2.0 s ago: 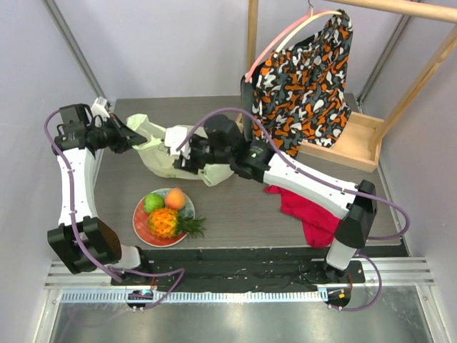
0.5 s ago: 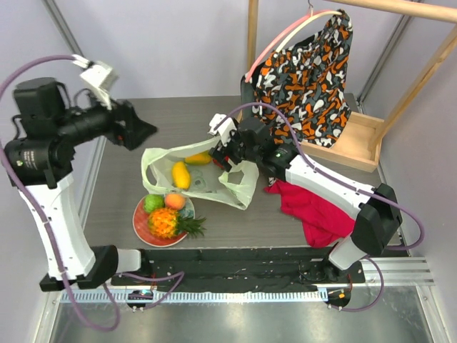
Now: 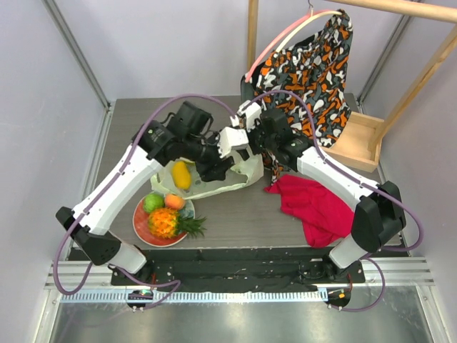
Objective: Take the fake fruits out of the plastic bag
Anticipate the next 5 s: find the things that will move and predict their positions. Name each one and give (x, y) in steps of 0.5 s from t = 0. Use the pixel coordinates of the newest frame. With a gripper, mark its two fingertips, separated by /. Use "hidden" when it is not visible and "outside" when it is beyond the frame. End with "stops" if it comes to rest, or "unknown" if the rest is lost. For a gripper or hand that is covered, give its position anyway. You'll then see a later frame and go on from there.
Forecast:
pale green plastic bag: (207, 174) (208, 172) (207, 169) (206, 167) (209, 177) (213, 188) (215, 191) (214, 185) (220, 186) (220, 179) (222, 179)
red bell pepper: hidden hidden (223, 165) (226, 165) (236, 176) (236, 180) (237, 181) (236, 179) hidden (236, 171) hidden
yellow mango: (181, 175) (182, 176) (181, 171) (185, 169) (195, 181) stops
orange-green mango: hidden hidden hidden (207, 161) (219, 172) (216, 170) (217, 171) (216, 171) hidden (213, 166) (215, 163)
robot's left gripper: (221, 163)/(224, 177) (215, 174)/(217, 188) (193, 156)/(203, 176) (188, 154)/(201, 170) (214, 157)/(225, 178) (145, 135)/(169, 157) (163, 185)/(167, 188) (172, 186)/(172, 187) (177, 180)/(178, 180) stops
robot's right gripper: (236, 149)/(252, 135) (235, 148)/(253, 133) (242, 168)/(260, 156) (244, 164)/(244, 164) (256, 181)/(267, 168) (229, 159)/(235, 141) (214, 181)/(216, 170) (232, 184)/(235, 165) (222, 190)/(220, 174) (231, 180)/(230, 160) (245, 179)/(241, 163)

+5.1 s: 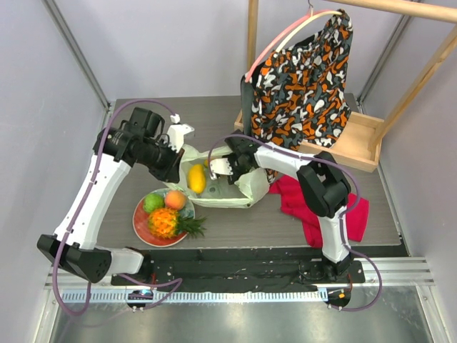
pale green plastic bag: (223, 179) (224, 167) (224, 167) (214, 179) stops
red bell pepper: hidden (231, 149) (219, 150) (178, 177) (144, 213) (129, 226) hidden hidden (137, 228) (140, 223) (140, 223)
yellow mango: (196, 179) (203, 172) hidden (201, 171) hidden (201, 169) stops
orange-green mango: (216, 163) (223, 160) (225, 161) (225, 160) (225, 159) (224, 161) (224, 161) (224, 161) (224, 161) hidden hidden
robot's left gripper: (179, 180)/(179, 180) (188, 166)/(188, 166) (176, 132)/(195, 138) (97, 138)/(124, 132) (44, 94)/(57, 75) (50, 82)/(53, 65) (56, 88)/(58, 71) (60, 92)/(62, 75) (53, 78)/(56, 63) (108, 67)/(117, 58) (148, 145)/(164, 154)
robot's right gripper: (245, 178)/(242, 164) (223, 149)/(224, 134) (212, 145)/(216, 133) (167, 178)/(164, 160) (139, 224)/(134, 208) (124, 235)/(115, 219) (134, 242)/(125, 228) (135, 242)/(122, 221) (129, 244)/(119, 217) (181, 189)/(182, 163) (203, 178)/(209, 167)

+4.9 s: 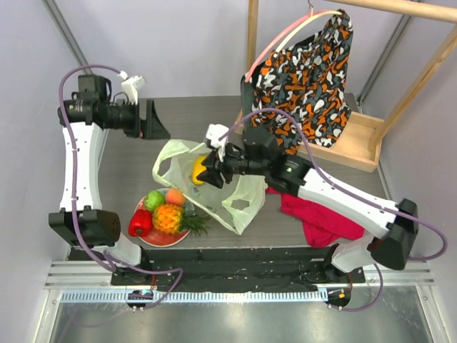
pale green plastic bag: (213, 183) (217, 180) (214, 170) (213, 164) (217, 170) (222, 176) (226, 175) (226, 170) (224, 171) (219, 171) (219, 170)
yellow mango: (201, 170) (201, 170) (199, 163) (200, 159) (206, 163) (210, 167) (210, 168) (213, 164) (215, 158) (214, 168) (172, 230)
orange-green mango: hidden hidden hidden (221, 148) (226, 153) (230, 156) hidden hidden (231, 156) hidden (230, 155)
robot's left gripper: (154, 133)/(170, 135) (150, 148)/(166, 160) (165, 159)/(179, 171) (168, 170)/(176, 173) (176, 174)/(176, 174) (166, 164)/(179, 171) (171, 156)/(183, 162) (182, 160)/(182, 160) (182, 155)/(182, 155) (160, 121)/(181, 130) (105, 126)/(134, 124)
robot's right gripper: (198, 176)/(203, 163) (214, 178)/(223, 165) (219, 169)/(226, 155) (230, 158)/(230, 157) (252, 195)/(252, 193) (226, 173)/(233, 162) (209, 169)/(226, 160) (205, 165)/(223, 162) (210, 163)/(221, 158) (216, 171)/(220, 157) (178, 241)/(172, 225)

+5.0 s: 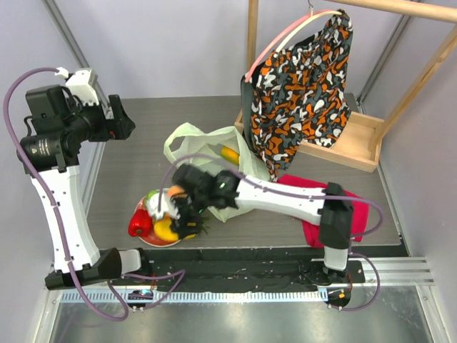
pale green plastic bag: (219, 170) (219, 169) (219, 169) (219, 169) (219, 169) (219, 169) (220, 171) (223, 170) (224, 160) (228, 156) (237, 167)
yellow mango: (172, 230) hidden hidden hidden hidden (162, 234) stops
orange-green mango: (230, 155) (230, 155) (230, 155) (230, 155) (230, 155) (230, 155) (231, 155) (233, 156) (232, 155) (228, 151) (227, 173)
peach: (175, 196) (175, 196) (174, 190) (175, 183) (176, 179) (176, 179) (176, 179) (176, 179) (178, 180) (184, 180) (187, 180)
small pineapple: (175, 220) (175, 219) (175, 213) (176, 209) (176, 209) hidden (176, 210) stops
robot's left gripper: (105, 125)/(134, 123) (107, 134)/(136, 132) (109, 134)/(137, 132) (112, 137)/(139, 135) (115, 135)/(141, 133) (119, 116)/(143, 113) (136, 127)/(156, 127) (174, 152)/(182, 154) (185, 152)/(185, 152) stops
robot's right gripper: (179, 237)/(173, 221) (166, 248)/(159, 232) (165, 246)/(159, 231) (163, 241)/(157, 226) (168, 248)/(160, 225) (177, 208)/(175, 183) (201, 161)/(206, 148) (227, 168)/(235, 155) (230, 164)/(237, 147) (229, 155)/(234, 143) (236, 182)/(243, 165)

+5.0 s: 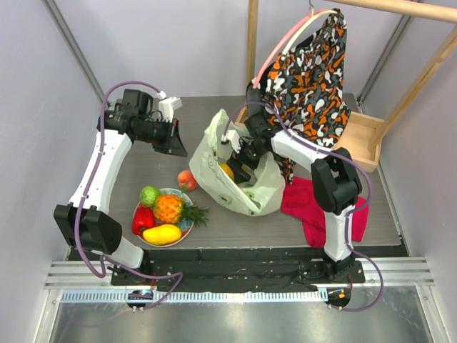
pale green plastic bag: (237, 166) (233, 174) (231, 179) (231, 180) (232, 182) (232, 183) (228, 177) (226, 164) (223, 163) stops
orange-green mango: (228, 172) (223, 176) (224, 178) (227, 167) (218, 158) (183, 162) (168, 172) (172, 179) (176, 182) (173, 185) (174, 187)
robot's left gripper: (187, 154)/(187, 154) (185, 155)/(191, 156) (182, 149)/(189, 151) (180, 151)/(188, 153) (177, 141)/(187, 144) (126, 124)/(148, 121) (101, 116)/(126, 109) (110, 120)/(132, 112) (113, 127)/(135, 119) (114, 129)/(136, 121) (117, 133)/(137, 125)
robot's right gripper: (236, 182)/(243, 165) (232, 180)/(235, 159) (224, 186)/(227, 168) (217, 180)/(223, 166) (227, 168)/(231, 150) (195, 160)/(196, 140) (159, 197)/(160, 181) (169, 186)/(173, 173) (169, 191)/(173, 181) (167, 193)/(171, 183) (166, 194)/(170, 183)

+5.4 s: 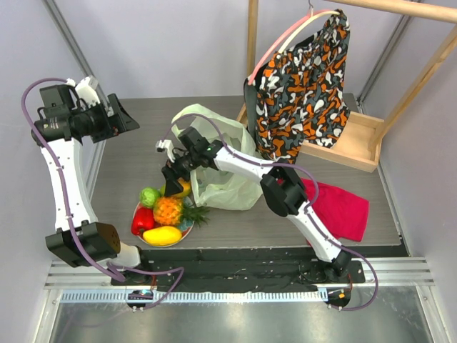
pale green plastic bag: (221, 161) (223, 161) (231, 159) (237, 157) (237, 159) (234, 159) (229, 158) stops
peach: (187, 179) (188, 179) (194, 176) (198, 174) (199, 176) (189, 174) (168, 179) (155, 199) (145, 212) (144, 208) (139, 207)
robot's left gripper: (118, 132)/(138, 124) (118, 129)/(138, 122) (120, 128)/(139, 120) (120, 127)/(139, 120) (121, 127)/(139, 119) (120, 127)/(139, 119) (117, 123)/(137, 116) (109, 117)/(131, 110) (110, 119)/(132, 112) (112, 121)/(133, 113) (113, 122)/(134, 115)
robot's right gripper: (166, 196)/(171, 183) (166, 194)/(174, 182) (182, 174)/(194, 164) (192, 169)/(205, 155) (196, 184)/(207, 170) (188, 179)/(195, 166) (156, 196)/(158, 179) (143, 226)/(140, 206) (144, 222)/(143, 202) (144, 220)/(143, 197) (144, 219)/(144, 197)

